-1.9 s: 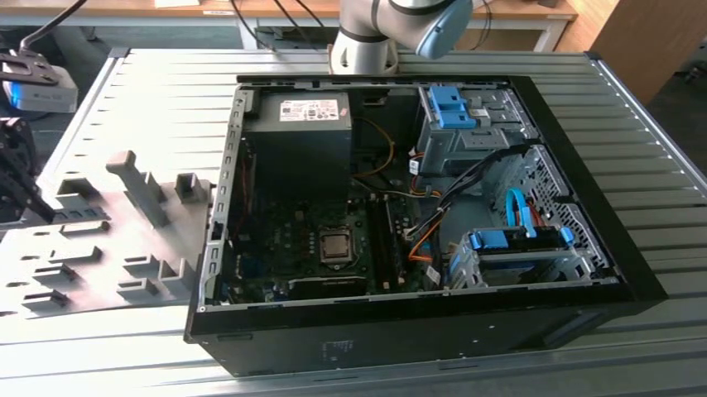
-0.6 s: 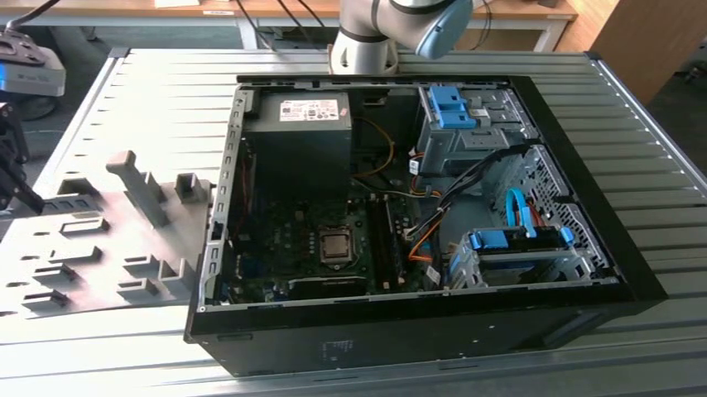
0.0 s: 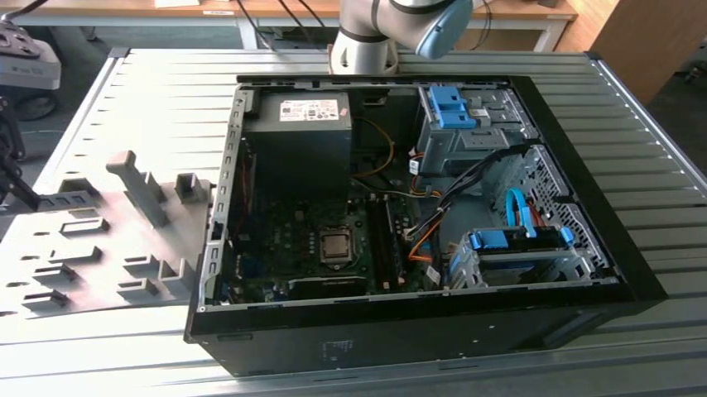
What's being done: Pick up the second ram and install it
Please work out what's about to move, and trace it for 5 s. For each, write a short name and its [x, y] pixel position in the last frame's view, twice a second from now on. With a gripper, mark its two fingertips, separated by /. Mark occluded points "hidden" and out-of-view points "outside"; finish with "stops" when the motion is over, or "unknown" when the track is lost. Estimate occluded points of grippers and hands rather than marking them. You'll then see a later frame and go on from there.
blue RAM stick: [28, 204] [23, 200] [19, 197] [15, 192] [10, 188] [4, 184] [2, 178] [1, 172] [0, 167] stops
gripper: [48, 205]/[46, 208] [44, 201]/[43, 204] [40, 197]/[38, 200] [35, 193]/[34, 196] [31, 189]/[29, 192] [26, 185]/[25, 188] [22, 180]/[20, 183] [14, 173]/[13, 176] [8, 167]/[6, 170] stops

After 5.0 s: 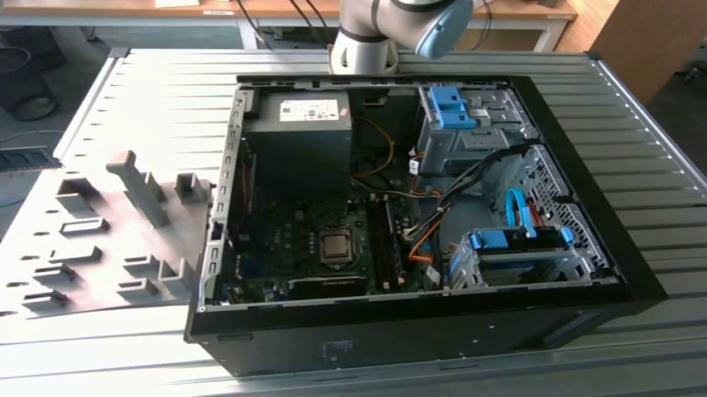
blue RAM stick: [0, 162] [8, 162] [17, 161] [28, 161] [42, 160] [54, 159] [65, 159] [74, 159] [83, 158] [93, 157] [103, 157]
gripper: [4, 163]/[2, 167] [16, 163]/[14, 167] [38, 163]/[37, 166] [56, 163]/[54, 166] [71, 162]/[69, 165] [83, 162]/[82, 165] [95, 161]/[94, 165] [105, 161]/[104, 164] [115, 161]/[114, 164] [124, 161]/[123, 164] [135, 160]/[134, 163]

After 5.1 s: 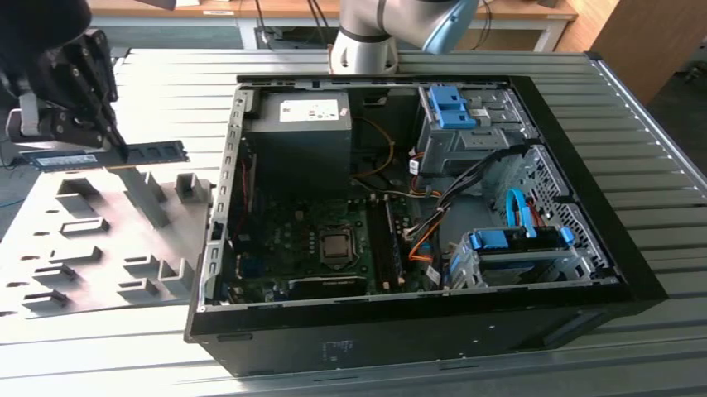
blue RAM stick: [105, 157] [116, 156] [127, 155] [139, 154] [150, 153] [162, 152] [173, 151] [183, 150] [194, 149] [206, 149] [217, 148]
gripper: [137, 160]/[136, 163] [148, 159]/[147, 163] [159, 159]/[158, 162] [170, 158]/[169, 161] [181, 158]/[180, 161] [191, 157]/[190, 160] [201, 156]/[200, 159] [210, 156]/[210, 159] [221, 155]/[221, 158] [233, 155]/[233, 158] [244, 154]/[243, 157]

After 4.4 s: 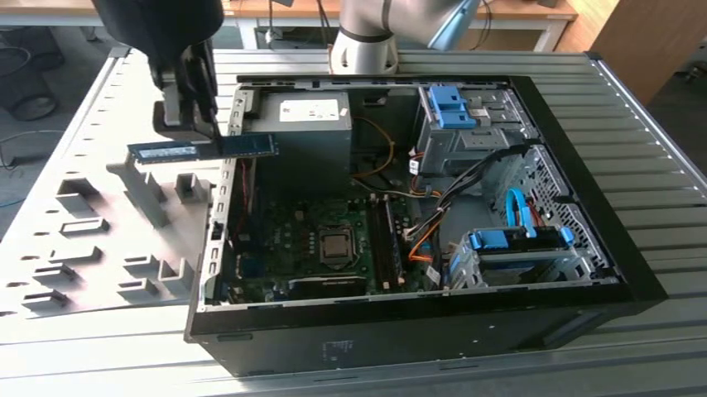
blue RAM stick: [204, 149] [215, 148] [225, 147] [235, 146] [245, 145] [255, 144] [264, 143] [278, 143] [288, 141] [296, 140] [309, 144]
gripper: [231, 155]/[230, 158] [242, 155]/[241, 157] [252, 154]/[252, 157] [261, 154]/[261, 157] [271, 153]/[271, 156] [280, 153]/[280, 156] [291, 152]/[291, 155] [302, 151]/[302, 154] [315, 150]/[316, 153] [321, 147]/[321, 149] [333, 152]/[333, 155]

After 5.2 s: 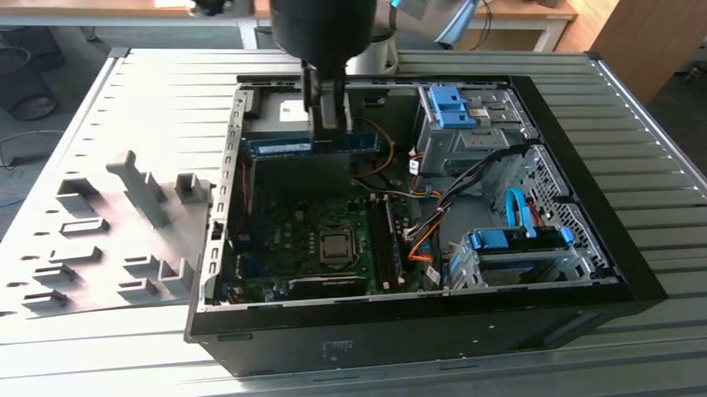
blue RAM stick: [314, 146] [332, 150] [351, 155] [360, 157] [367, 158] [374, 160] [380, 161] [388, 163] [392, 168] [391, 176] [384, 183]
gripper: [339, 154]/[340, 157] [360, 160]/[361, 162] [376, 163]/[376, 166] [384, 166]/[385, 169] [392, 169]/[392, 171] [397, 170]/[398, 173] [403, 171]/[403, 174] [410, 173]/[411, 175] [416, 178]/[417, 180] [415, 187]/[415, 190] [405, 192]/[406, 195]

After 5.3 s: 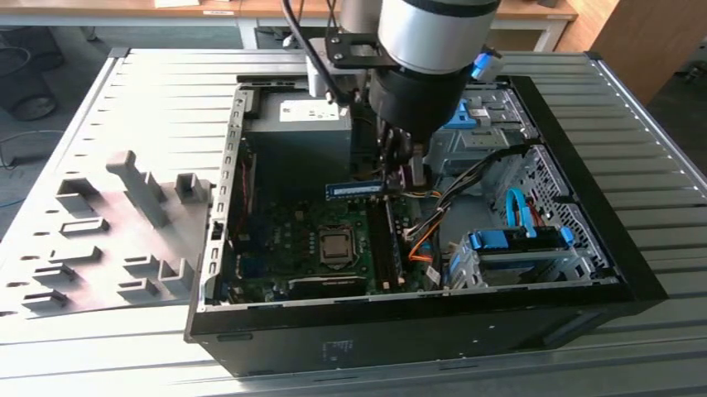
blue RAM stick: [380, 187] [378, 195] [376, 202] stops
gripper: [404, 196]/[404, 199] [402, 204]/[403, 207] [400, 210]/[401, 212] stops

